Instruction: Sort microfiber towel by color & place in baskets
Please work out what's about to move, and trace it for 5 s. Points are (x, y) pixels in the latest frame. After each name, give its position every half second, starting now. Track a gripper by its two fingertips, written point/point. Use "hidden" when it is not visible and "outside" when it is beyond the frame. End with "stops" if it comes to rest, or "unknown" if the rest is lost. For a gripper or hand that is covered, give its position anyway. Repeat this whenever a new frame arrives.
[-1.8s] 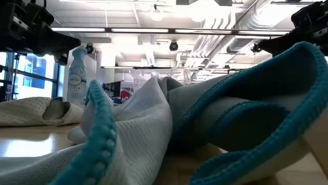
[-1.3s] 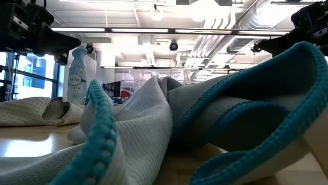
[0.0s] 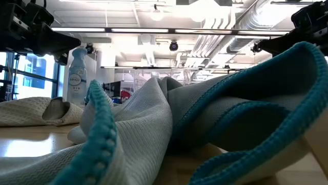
beige waffle towel: hidden hidden hidden hidden hidden hidden hidden hidden hidden (168, 46) (156, 16)
robot's left gripper: (79, 43)/(79, 43) (79, 42)/(79, 42) (89, 39)/(89, 39) (108, 36)/(108, 36) (129, 26)/(129, 26) (162, 32)/(162, 32) (180, 69)/(181, 68) (173, 114)/(174, 117) (176, 82)/(176, 82) outside outside

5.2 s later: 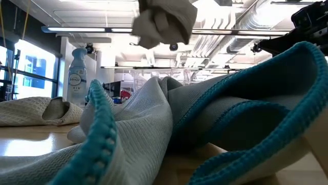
beige waffle towel: (165, 20) (165, 51) (165, 71) hidden hidden hidden hidden hidden hidden hidden hidden
robot's left gripper: outside (166, 18)/(166, 18) (157, 44)/(158, 43) (161, 41)/(163, 39) (170, 24)/(170, 23) (169, 13)/(169, 13) (147, 35)/(147, 35) (109, 23)/(109, 23) (105, 23)/(105, 23) stops
robot's right gripper: (258, 46)/(258, 46) (258, 46)/(258, 46) (258, 46)/(258, 46) (258, 46)/(258, 46) (258, 46)/(258, 46) (258, 46)/(258, 46) (262, 46)/(262, 46) (302, 59)/(302, 59) outside outside/(327, 90) (319, 95)/(315, 94)

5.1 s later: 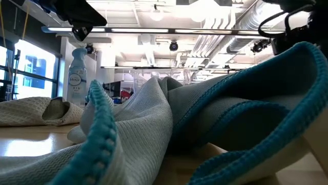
gray microfiber towel: hidden hidden hidden hidden hidden (244, 45) (247, 53) (249, 63) (252, 73) (247, 77) (251, 86)
robot's left gripper: (105, 23)/(105, 23) (105, 23)/(105, 23) (105, 23)/(105, 23) (105, 23)/(105, 23) (105, 24)/(105, 24) (96, 26)/(96, 26) (93, 26)/(93, 26) (99, 20)/(99, 20) (102, 15)/(102, 15) stops
robot's right gripper: (313, 97)/(310, 97) (283, 71)/(282, 71) (321, 90)/(321, 90) (324, 104)/(321, 104) (312, 97)/(312, 97) outside outside (253, 5)/(253, 5) (251, 44)/(251, 44) (247, 42)/(247, 42) (248, 56)/(248, 56)

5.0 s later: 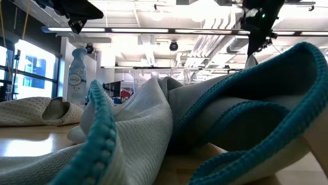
robot's left gripper: (102, 16)/(102, 16) (102, 16)/(102, 16) (102, 15)/(102, 15) (101, 16)/(101, 16) (100, 19)/(100, 18) (97, 35)/(96, 30) (57, 80)/(59, 78) (42, 91)/(43, 90) (96, 75)/(99, 71) (58, 87)/(61, 86) (33, 82)/(34, 81)
robot's right gripper: (248, 56)/(248, 56) (247, 71)/(250, 71) (258, 55)/(262, 55) (258, 42)/(258, 42) (245, 35)/(245, 35) (251, 49)/(251, 49) (269, 71)/(269, 71) (269, 71)/(269, 71) (268, 71)/(268, 71) (263, 69)/(263, 69) (257, 66)/(257, 66)

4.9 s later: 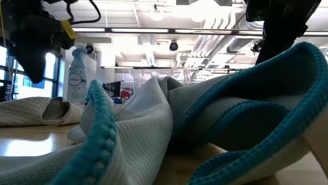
beige waffle towel: (37, 112) (37, 112) (37, 113) (52, 93) (90, 63) (129, 38) (160, 39) (162, 67) (159, 81) (156, 88) (155, 89)
robot's left gripper: (35, 82)/(38, 81) (39, 87)/(39, 86) (26, 107)/(26, 107) (66, 52)/(66, 52) outside outside outside (174, 35)/(174, 35) (167, 64)/(167, 64) (166, 86)/(166, 86) (171, 89)/(172, 89)
robot's right gripper: (257, 66)/(257, 66) (257, 66)/(257, 66) (257, 66)/(257, 66) (258, 68)/(258, 68) (258, 70)/(258, 70) (262, 59)/(262, 59) (262, 60)/(262, 60) (257, 62)/(257, 62) (252, 61)/(252, 61) stops

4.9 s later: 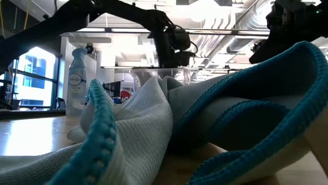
gray towel with teal trim: hidden hidden hidden hidden hidden hidden hidden hidden hidden (326, 69) (323, 45)
robot's left gripper: (171, 91)/(171, 91) (169, 70)/(171, 70) (169, 43)/(171, 41) (141, 36)/(141, 36) (91, 44)/(91, 43) (54, 35)/(54, 35) (53, 34)/(53, 34) (52, 34)/(52, 34) stops
robot's right gripper: (250, 61)/(250, 61) (251, 62)/(251, 62) (252, 63)/(252, 63) (255, 55)/(255, 55) (249, 34)/(249, 34) (295, 41)/(295, 41) outside outside outside outside outside

